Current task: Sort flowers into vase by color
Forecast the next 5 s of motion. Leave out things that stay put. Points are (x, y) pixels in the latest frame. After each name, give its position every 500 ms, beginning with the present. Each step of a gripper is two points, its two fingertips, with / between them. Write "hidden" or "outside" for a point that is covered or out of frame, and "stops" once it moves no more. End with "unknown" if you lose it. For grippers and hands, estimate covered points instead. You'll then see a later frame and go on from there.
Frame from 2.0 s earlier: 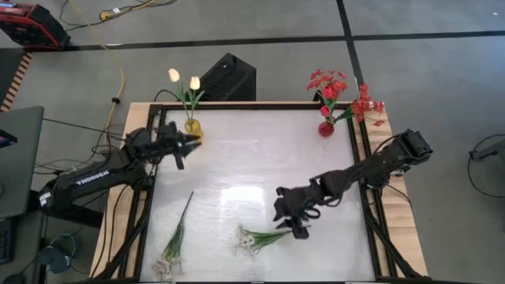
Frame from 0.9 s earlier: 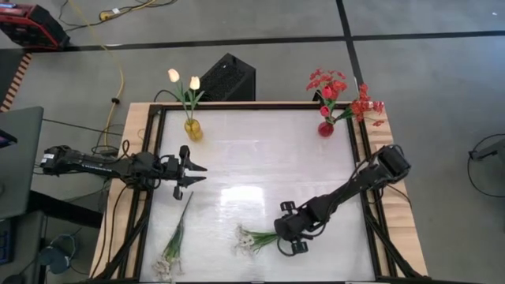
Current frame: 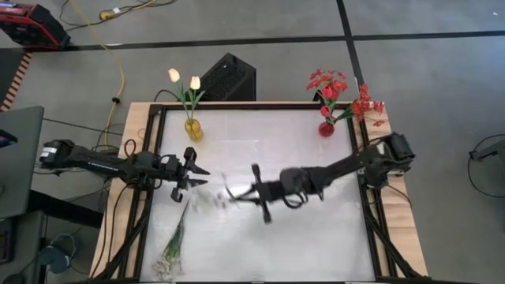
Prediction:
white flower sprig: (217, 198) (215, 153) (215, 155) (214, 155) (205, 144) (183, 110) (180, 91) (178, 90) (178, 94) (178, 102) (178, 109)
robot's left gripper: (209, 175)/(207, 182) (225, 174)/(224, 181) (230, 173)/(229, 180) (233, 174)/(232, 175) (227, 163)/(227, 163) (199, 118)/(200, 118) (191, 110)/(191, 110) (191, 110)/(191, 111) (190, 114)/(190, 114) (187, 113)/(192, 116) (185, 118)/(192, 124)
robot's right gripper: (236, 202)/(236, 201) (225, 170)/(225, 169) (225, 172)/(224, 171) (225, 172)/(224, 171) (228, 177)/(228, 167) (241, 194)/(240, 183) (244, 197)/(242, 188) (244, 198)/(242, 189) (245, 203)/(243, 193) stops

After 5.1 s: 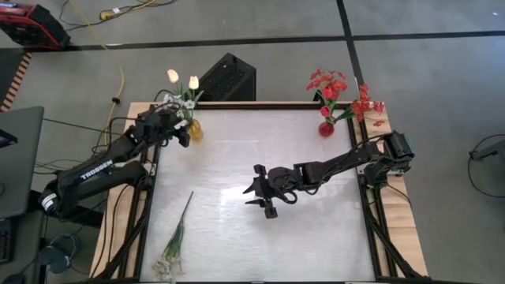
white flower sprig: (172, 248) (172, 248) (172, 248) (172, 248) (172, 248) (172, 248) (171, 248) (171, 248) (207, 247) (202, 174) (188, 133)
robot's left gripper: (185, 118)/(192, 124) (183, 143)/(188, 149) (175, 176)/(178, 184) (187, 199)/(182, 210) (192, 209)/(185, 219) (186, 213)/(177, 221) (185, 216)/(176, 223) (184, 220)/(177, 224) (200, 224)/(200, 225) (200, 170)/(200, 170) (167, 117)/(167, 117)

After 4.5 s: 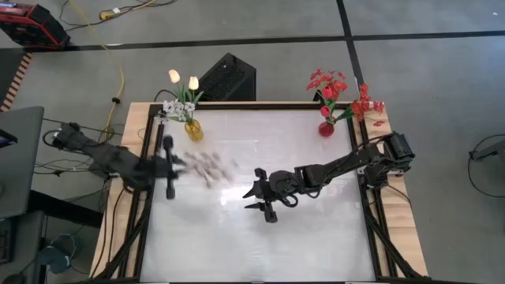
white flower sprig: (202, 169) (187, 131) (172, 92) (155, 46) (148, 35) (155, 46) (160, 53) (164, 59) (162, 58) (171, 62) (179, 68)
robot's left gripper: (199, 166)/(199, 166) (165, 115)/(165, 115) (148, 89)/(148, 89) (170, 64)/(170, 64) (163, 61)/(163, 61) (170, 73)/(170, 73) (179, 84)/(179, 84) (175, 81)/(175, 81) (172, 83)/(172, 83) (182, 90)/(182, 90) (185, 98)/(185, 98)

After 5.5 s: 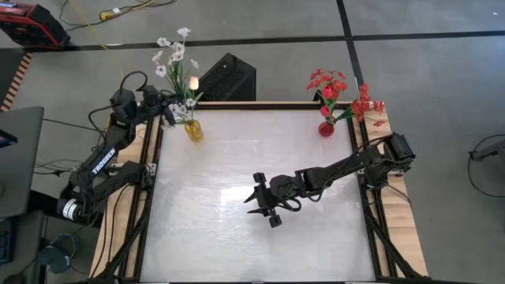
white flower sprig: (175, 65) (172, 74) (173, 79) (175, 82) (174, 84) (171, 86) (170, 87) (172, 90) (170, 88) (171, 88) (166, 88)
robot's left gripper: (182, 95)/(182, 95) (183, 101)/(183, 101) (183, 105)/(183, 105) (185, 109)/(185, 109) (184, 107)/(185, 109) (180, 104)/(182, 106) (176, 103)/(177, 104) (179, 108)/(179, 109) (177, 106)/(179, 108) (176, 106)/(179, 109) (164, 113)/(167, 116)

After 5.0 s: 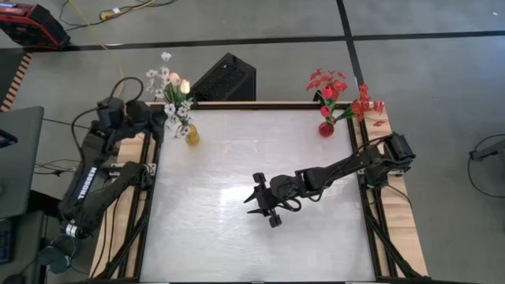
robot's left gripper: (165, 113)/(168, 116) (164, 135)/(167, 137) (164, 138)/(166, 141) (160, 92)/(163, 95) (158, 69)/(163, 71) (165, 65)/(165, 65) (176, 86)/(176, 86) (163, 68)/(163, 68) (162, 57)/(162, 57) (170, 71)/(170, 71) (178, 85)/(178, 85)

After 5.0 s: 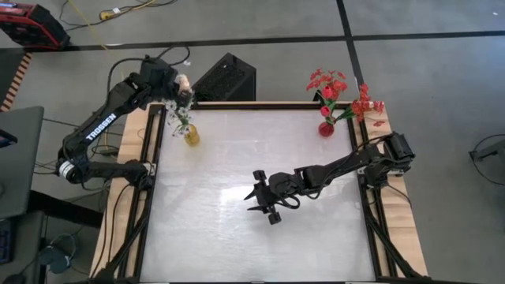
robot's left gripper: (178, 85)/(178, 85) (179, 89)/(179, 89) (172, 81)/(173, 82) (174, 104)/(176, 109) (194, 140)/(193, 144) (210, 174)/(208, 177) (203, 226)/(202, 226) (206, 212)/(206, 212) (203, 188)/(203, 188) (200, 183)/(200, 183) (202, 184)/(202, 184)
robot's right gripper: (248, 210)/(245, 200) (248, 210)/(245, 200) (248, 210)/(245, 200) (248, 210)/(245, 200) (247, 209)/(245, 199) (251, 193)/(249, 184) (263, 205)/(261, 196) (251, 201)/(250, 195) (262, 175)/(262, 175) (280, 170)/(280, 169) (287, 169)/(287, 169)

